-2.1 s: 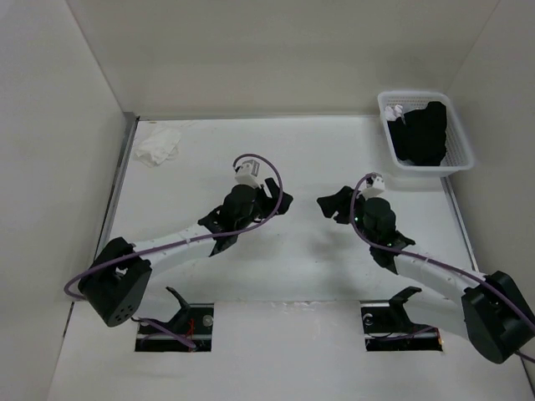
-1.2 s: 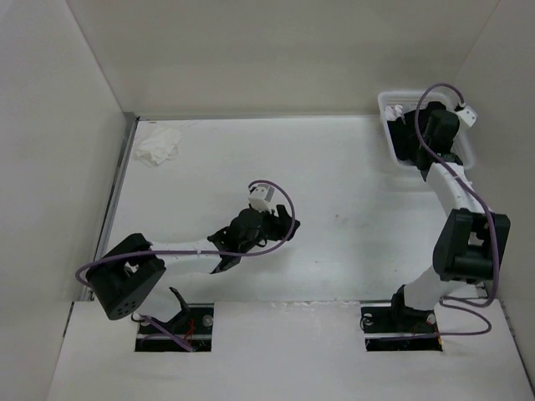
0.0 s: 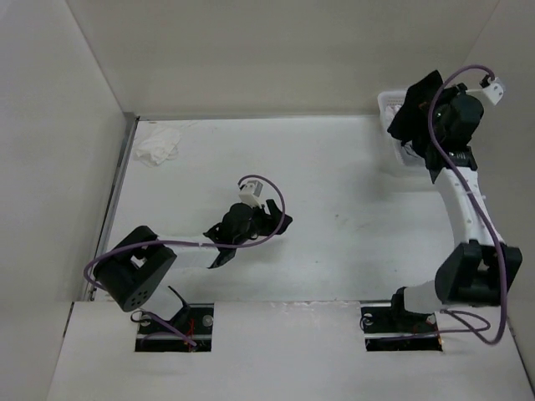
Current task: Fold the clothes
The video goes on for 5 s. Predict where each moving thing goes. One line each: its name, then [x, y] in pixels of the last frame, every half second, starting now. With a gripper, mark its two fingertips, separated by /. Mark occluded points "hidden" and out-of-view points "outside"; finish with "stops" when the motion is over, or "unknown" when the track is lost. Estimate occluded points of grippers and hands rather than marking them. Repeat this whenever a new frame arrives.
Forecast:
black tank top: [420, 114] [330, 150] [284, 227] [284, 227] [284, 227] [284, 227] [284, 227] [276, 220] [265, 200] [254, 173] [254, 173]
robot's left gripper: [276, 217]/[291, 218] [232, 197]/[246, 193] [219, 225]/[231, 220] [248, 247]/[261, 246] [248, 233]/[261, 230] [254, 226]/[266, 221] [262, 222]/[273, 217] [265, 222]/[267, 221] [263, 173]/[265, 171] [249, 136]/[261, 129] [215, 208]/[227, 200]
robot's right gripper: [432, 87]/[432, 87] [361, 112]/[362, 113] [324, 218]/[324, 219] [302, 237]/[308, 237] [277, 198]/[291, 197] [287, 192]/[287, 192] [288, 197]/[298, 197] [298, 197]/[298, 197] [302, 251]/[302, 251] [309, 280]/[317, 278] [286, 219]/[293, 219]

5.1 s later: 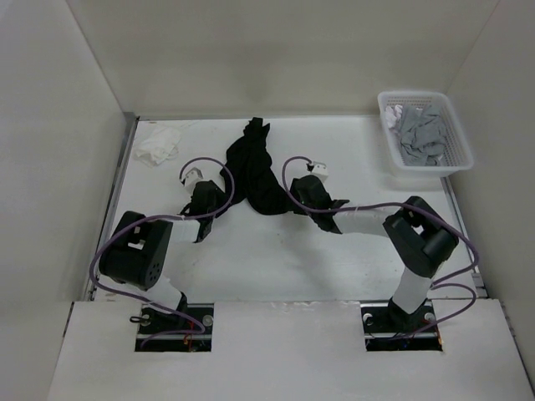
black tank top: [254, 173] [254, 171] [240, 167] [201, 187] [201, 178] [237, 152] [247, 151] [247, 151] [251, 164] [261, 178] [267, 186]
robot's left gripper: [223, 202]/[229, 197] [225, 191]/[227, 190] [185, 111]/[187, 110] [122, 84]/[123, 83] [225, 94]/[227, 92] [276, 121]/[291, 117] [163, 160]/[169, 148] [198, 181]/[205, 172] [268, 209]/[270, 208] [267, 230]/[276, 223] [177, 219]/[184, 210]
robot's right gripper: [286, 200]/[296, 202] [289, 197]/[289, 197] [310, 152]/[310, 152] [345, 152]/[345, 152] [290, 194]/[290, 194] [286, 202]/[293, 202] [265, 209]/[267, 209] [254, 211]/[259, 210] [277, 215]/[284, 215] [316, 226]/[325, 229] [311, 246]/[320, 248]

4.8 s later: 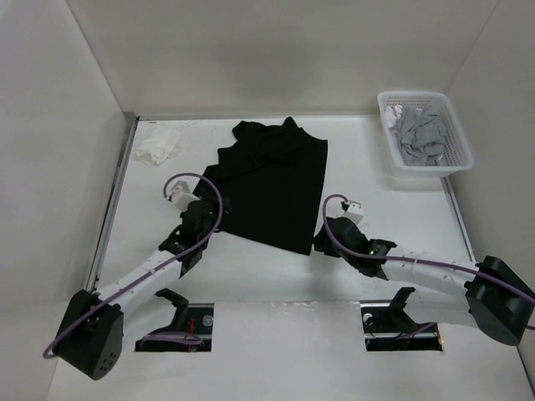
black tank top: [267, 186] [267, 186] [267, 186] [267, 187] [268, 188] [268, 190] [268, 190] [268, 188] [265, 176] [267, 159] [277, 108]
robot's left gripper: [219, 207]/[228, 198] [176, 229]/[184, 220] [176, 218]/[184, 210] [181, 211]/[183, 209] [191, 219]/[192, 218] [193, 229]/[195, 228] [195, 228]/[196, 226] [196, 177]/[198, 175] [88, 95]/[89, 94] [170, 72]/[171, 71] [141, 36]/[143, 34]
robot's right gripper: [314, 239]/[323, 242] [309, 243]/[318, 245] [303, 241]/[312, 243] [302, 241]/[312, 242] [310, 251]/[321, 253] [309, 249]/[316, 251] [312, 250]/[312, 250] [332, 202]/[332, 202] [449, 96]/[449, 96] [353, 60]/[353, 60] [390, 16]/[390, 16]

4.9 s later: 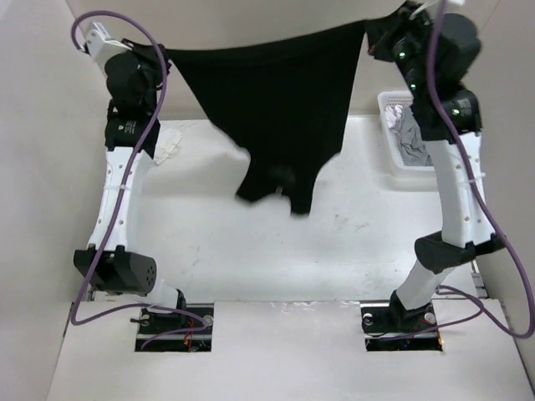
black tank top: [278, 105] [273, 124] [270, 149] [268, 175] [267, 166] [267, 164] [267, 165] [267, 165] [268, 166] [268, 186] [263, 240]
robot's left gripper: [159, 46]/[161, 45] [161, 108]/[163, 106] [183, 226]/[185, 224] [189, 183]/[191, 181] [200, 113]/[205, 107] [198, 173]/[205, 166] [200, 198]/[204, 189] [204, 193]/[204, 191] [203, 193]/[204, 191] [182, 162]/[183, 160] [165, 192]/[166, 191]
robot's right gripper: [368, 20]/[368, 20] [370, 118]/[370, 118] [325, 263]/[325, 263] [334, 198]/[334, 198] [331, 117]/[331, 118] [329, 167]/[329, 167] [324, 197]/[329, 199] [322, 199]/[329, 204] [327, 199]/[327, 199] [343, 184]/[343, 184] [357, 213]/[357, 213]

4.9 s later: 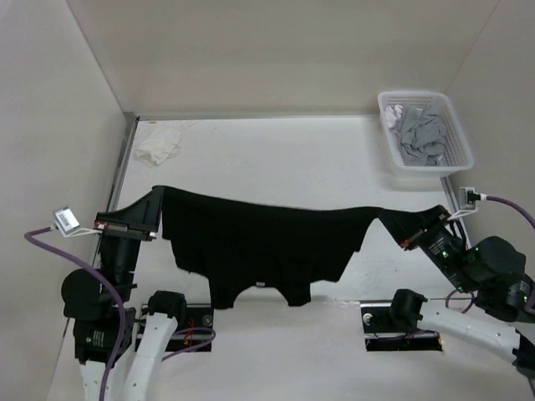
black tank top: [262, 242] [264, 227] [265, 210] [266, 201] [264, 213] [264, 219] [263, 222] [262, 223] [282, 226] [271, 223] [263, 221]
robot's left gripper: [161, 185]/[162, 185] [190, 196]/[191, 194] [200, 153]/[201, 152] [195, 189]/[195, 188] [192, 224]/[193, 223] [190, 212]/[191, 211] [181, 235]/[186, 226] [209, 215]/[216, 210] [235, 217]/[242, 213] [227, 209]/[234, 205] [207, 206]/[214, 201]
robot's right gripper: [375, 207]/[375, 207] [337, 190]/[337, 190] [328, 150]/[328, 150] [336, 188]/[336, 188] [330, 227]/[330, 227] [334, 218]/[334, 218] [327, 240]/[338, 246] [325, 229]/[326, 230] [342, 220]/[342, 220] [285, 190]/[285, 190] [226, 210]/[233, 210]

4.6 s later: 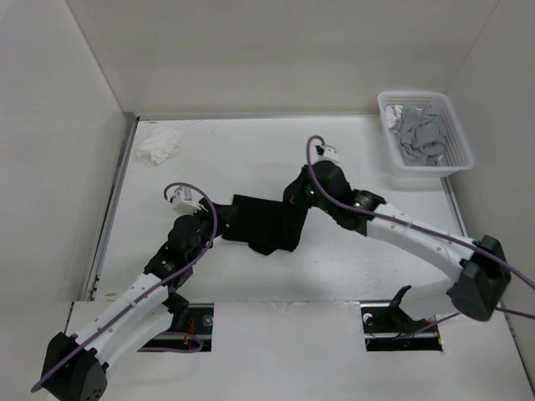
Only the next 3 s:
black tank top: [267, 222] [261, 221] [256, 220] stops
robot's left gripper: [227, 209]/[234, 205] [207, 206]/[214, 201] [233, 213]/[239, 210] [192, 216]/[207, 205] [177, 228]/[191, 213] [182, 223]/[195, 209] unknown
robot's right gripper: [285, 190]/[285, 190] [226, 210]/[233, 210] [267, 225]/[267, 225] [325, 187]/[338, 190] [338, 197]/[353, 204] [337, 199]/[352, 206] unknown

